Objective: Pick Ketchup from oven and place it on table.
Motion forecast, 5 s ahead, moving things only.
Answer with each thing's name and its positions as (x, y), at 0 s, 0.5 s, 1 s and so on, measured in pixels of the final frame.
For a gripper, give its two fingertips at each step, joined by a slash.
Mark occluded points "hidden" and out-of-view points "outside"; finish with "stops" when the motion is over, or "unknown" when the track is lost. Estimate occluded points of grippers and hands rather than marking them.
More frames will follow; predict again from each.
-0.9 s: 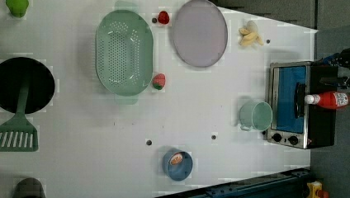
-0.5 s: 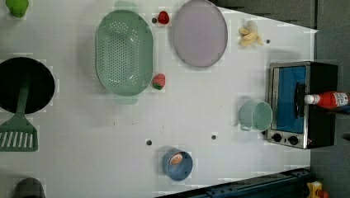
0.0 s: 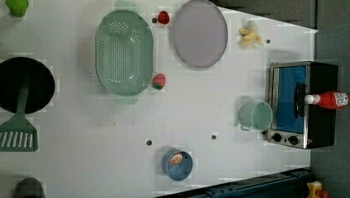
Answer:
red ketchup bottle: (330, 100) (330, 100) (330, 100) (330, 100) (328, 101) (327, 103) (339, 99) hidden (347, 89) (307, 93) (251, 99)
black robot gripper: outside outside outside (344, 92)/(343, 116) (340, 93)/(339, 115) (336, 93)/(334, 113) outside outside outside outside (243, 89)/(263, 102)

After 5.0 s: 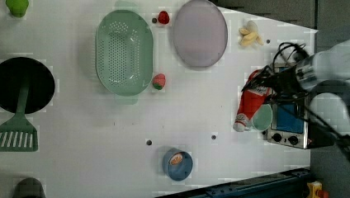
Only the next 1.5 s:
red ketchup bottle: (252, 99) (240, 102) (231, 101) (229, 99)
black robot gripper: (243, 89)/(264, 102) (236, 92)/(251, 106) (231, 93)/(243, 110) (258, 77)/(270, 99)

